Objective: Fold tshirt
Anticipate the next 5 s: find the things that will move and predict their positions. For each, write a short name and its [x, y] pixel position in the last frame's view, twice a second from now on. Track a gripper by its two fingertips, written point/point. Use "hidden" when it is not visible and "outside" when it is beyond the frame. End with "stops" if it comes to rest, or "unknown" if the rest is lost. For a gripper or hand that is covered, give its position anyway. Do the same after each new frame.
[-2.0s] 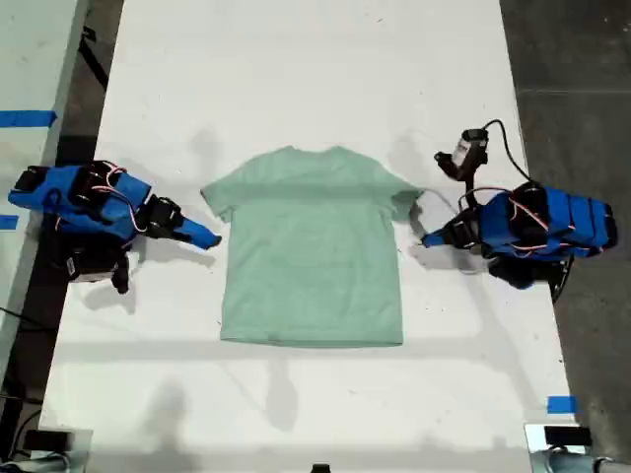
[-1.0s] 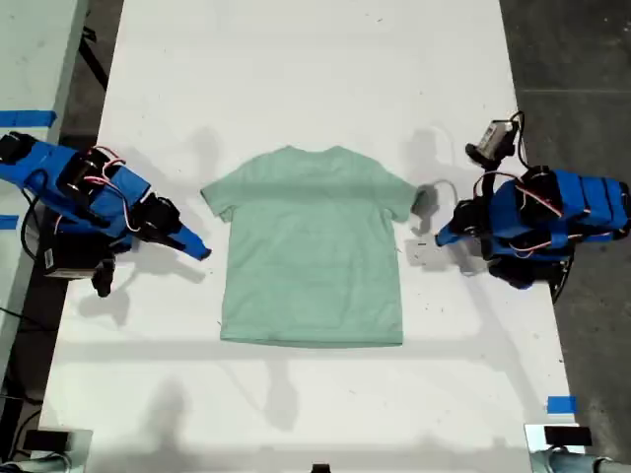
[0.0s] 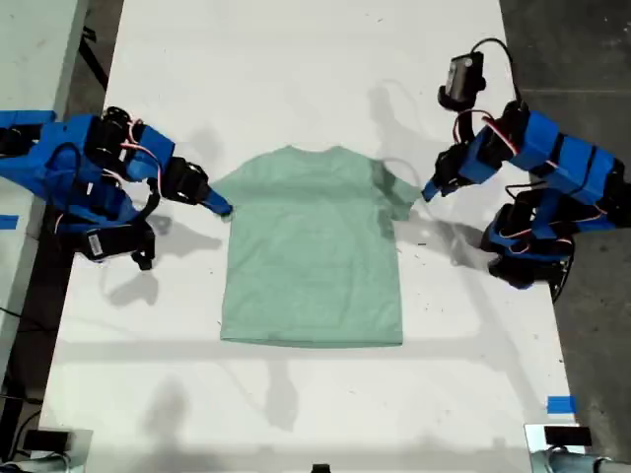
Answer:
green t-shirt: [312, 244] [312, 244] [312, 244] [312, 244] [324, 237] [328, 236] [321, 243] [320, 243] [320, 243] [320, 243] [314, 242]
robot's left gripper: [226, 212]/[226, 213] [218, 216]/[218, 216] [218, 206]/[218, 206] [220, 210]/[220, 210] [220, 210]/[220, 210] [223, 211]/[223, 211] [224, 211]/[224, 211] [225, 212]/[225, 212] [230, 201]/[241, 202] [223, 176]/[250, 175] [223, 188]/[249, 188]
robot's right gripper: [440, 192]/[431, 194] [440, 176]/[421, 181] [422, 178]/[403, 186] [417, 188]/[402, 194] [416, 187]/[415, 187] [412, 169]/[410, 169] [352, 194]/[351, 194] [336, 204]/[316, 213] [383, 169]/[365, 175] [401, 181]/[388, 185] [402, 185]/[389, 189]

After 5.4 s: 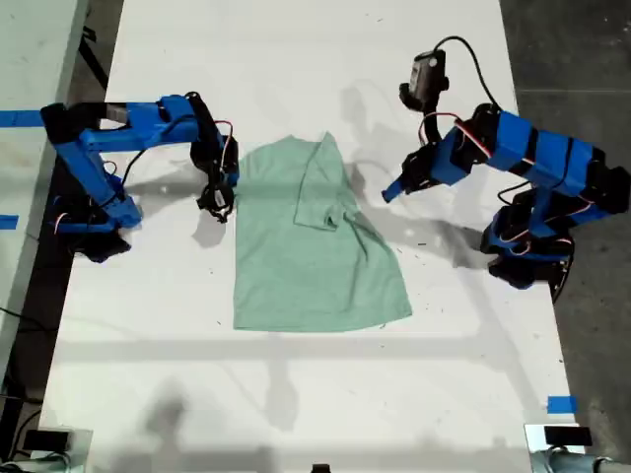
robot's left gripper: [226, 183]/[230, 183] [220, 162]/[221, 162] [292, 175]/[293, 175] [300, 171]/[331, 174] [267, 241]/[275, 243] [251, 249]/[264, 251] [255, 259]/[266, 261] [251, 269]/[261, 271] [249, 273]/[259, 275] stops
robot's right gripper: [404, 189]/[391, 194] [403, 191]/[390, 195] [403, 194]/[390, 198] [408, 202]/[395, 207] [404, 216]/[388, 224] [390, 235]/[372, 244] [391, 258]/[377, 266] [391, 273]/[387, 275] [406, 269]/[405, 270] [356, 287]/[355, 287] [335, 300]/[317, 312]

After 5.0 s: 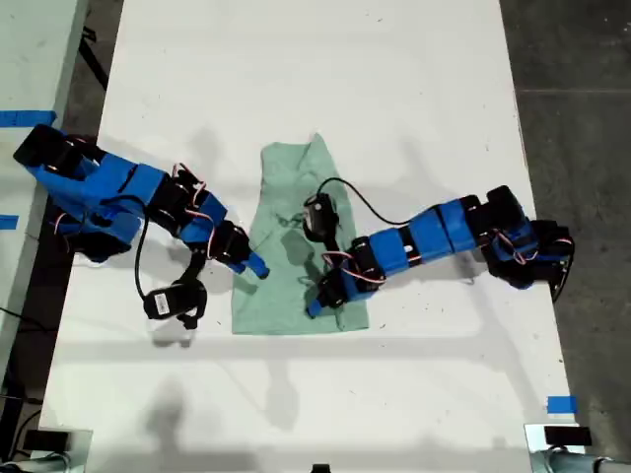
robot's left gripper: [246, 272]/[259, 275] [227, 274]/[240, 276] [230, 278]/[242, 279] [228, 275]/[240, 276] [235, 289]/[246, 291] [230, 290]/[231, 290] [239, 282]/[239, 282] [280, 292]/[294, 297] [246, 284]/[267, 290] [223, 301]/[245, 309] [235, 319]/[254, 326]
robot's right gripper: [335, 300]/[317, 312] [352, 287]/[335, 299] [340, 291]/[326, 303] [336, 285]/[312, 309] [348, 278]/[323, 302] [356, 277]/[330, 301] [358, 277]/[333, 299] [358, 278]/[332, 299] [359, 277]/[333, 298] [355, 289]/[327, 310] [344, 307]/[315, 331]

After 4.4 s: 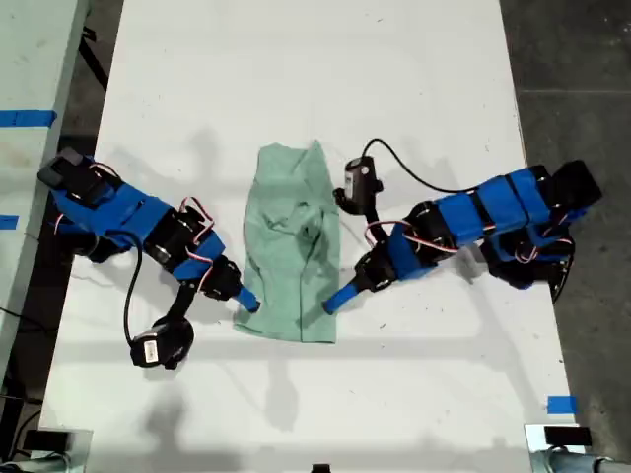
green t-shirt: [291, 243] [291, 243] [291, 243] [292, 242] [298, 253] [303, 252] [306, 228] [302, 193] [297, 178] stops
robot's left gripper: [225, 297]/[247, 305] [234, 316]/[254, 323] [232, 320]/[251, 327] [238, 327]/[255, 333] [250, 333]/[250, 334] [266, 341]/[266, 341] [292, 243]/[293, 243] [283, 173]/[284, 173] [236, 109]/[261, 100] [229, 163]/[233, 161] [226, 218]/[226, 217]
robot's right gripper: [359, 283]/[332, 304] [346, 305]/[317, 328] [341, 314]/[313, 337] [341, 318]/[321, 331] [341, 321]/[340, 322] [358, 323]/[357, 324] [334, 236]/[333, 236] [342, 178]/[340, 179] [369, 101]/[338, 102] [423, 140]/[412, 140] [428, 238]/[428, 238]

